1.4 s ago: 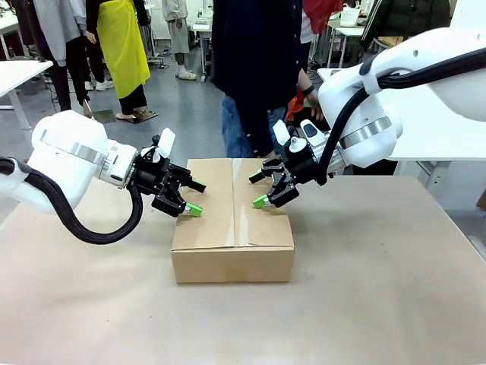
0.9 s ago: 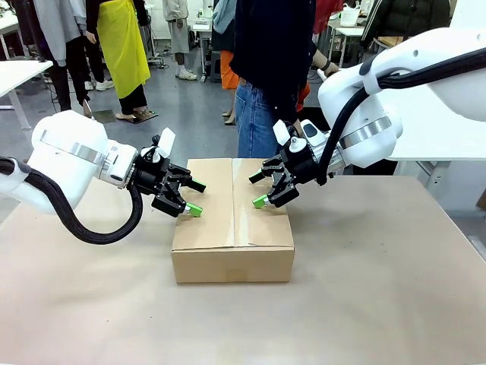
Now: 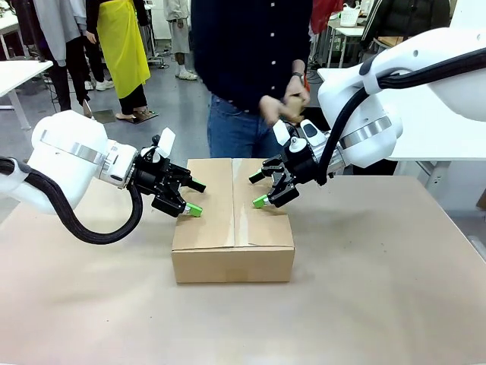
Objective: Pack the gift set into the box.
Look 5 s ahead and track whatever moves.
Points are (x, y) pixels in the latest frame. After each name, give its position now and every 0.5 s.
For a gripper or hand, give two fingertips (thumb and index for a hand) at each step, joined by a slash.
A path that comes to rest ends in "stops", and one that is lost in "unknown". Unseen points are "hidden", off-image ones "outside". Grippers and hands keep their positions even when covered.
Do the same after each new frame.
brown packing tape roll: (293, 109) (236, 108) (233, 111) (238, 133) (236, 140) (236, 138) (235, 139) (234, 139) (234, 139) (235, 142) (238, 154)
hand on the left: (294, 116)/(284, 125) (232, 100)/(229, 106) (223, 53)/(218, 65) (239, 226)/(232, 233) (242, 267)/(237, 274) (249, 266)/(236, 277) (268, 250)/(246, 273) (261, 213)/(247, 255) (254, 178)/(245, 222) (253, 156)/(243, 194) (248, 141)/(242, 173)
hand on the right: (286, 101)/(296, 110) (233, 81)/(241, 111) (236, 89)/(243, 109) (233, 115)/(245, 133) (230, 124)/(243, 141) (232, 126)/(245, 143) (231, 127)/(244, 144) (230, 128)/(243, 144) (231, 129)/(243, 143) (233, 132)/(244, 144) (239, 147)/(247, 159)

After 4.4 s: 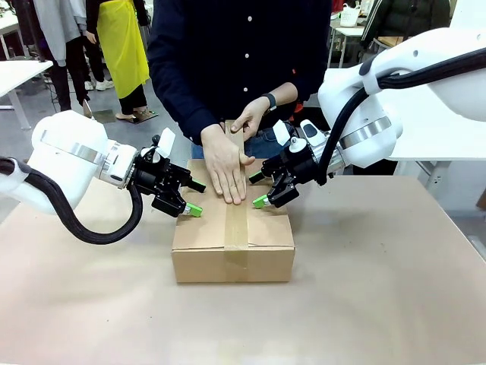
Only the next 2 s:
brown packing tape roll: (235, 139) (238, 154) hidden hidden hidden
hand on the left: (254, 159)/(244, 198) (249, 142)/(242, 176) (243, 141)/(240, 166) (232, 160)/(230, 174) outside
hand on the right: (232, 129)/(243, 141) (238, 144)/(246, 158) (247, 155)/(255, 164) (273, 155)/(277, 169) outside
robot's left gripper: (201, 213)/(206, 189) (201, 213)/(206, 189) (201, 213)/(206, 189) (202, 213)/(206, 189) (193, 193)/(198, 166)
robot's right gripper: (251, 182)/(254, 204) (251, 182)/(254, 204) (251, 182)/(254, 204) (251, 182)/(254, 204) (278, 143)/(281, 167)

